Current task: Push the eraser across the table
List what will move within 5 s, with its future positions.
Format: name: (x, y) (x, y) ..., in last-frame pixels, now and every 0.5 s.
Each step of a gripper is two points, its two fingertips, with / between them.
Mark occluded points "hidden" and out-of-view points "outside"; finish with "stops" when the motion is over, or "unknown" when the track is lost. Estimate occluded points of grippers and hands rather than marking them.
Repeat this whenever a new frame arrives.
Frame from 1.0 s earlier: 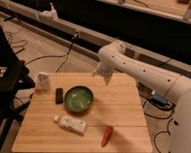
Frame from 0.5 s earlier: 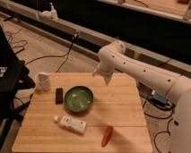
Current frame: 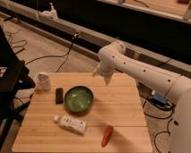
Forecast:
robot's right gripper: (94, 77)/(108, 85) (94, 77)/(108, 85) (98, 79)/(104, 82) (95, 81)/(96, 82) (79, 84)/(80, 84) (73, 84)/(74, 85) (72, 83)/(73, 83) (67, 84)/(68, 84) (64, 86)/(66, 86) (66, 89)/(67, 89) (67, 91)/(68, 91)

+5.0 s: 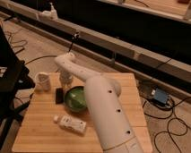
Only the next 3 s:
black eraser: (59, 96) (57, 97) (49, 102) (45, 104) (41, 107) (40, 107) (39, 108)
robot's right gripper: (67, 91)/(68, 91) (62, 95)/(63, 95) (53, 98)/(54, 98) (47, 102)/(48, 102) (42, 104)/(43, 104) (37, 105)/(38, 105) (38, 98)/(40, 97)

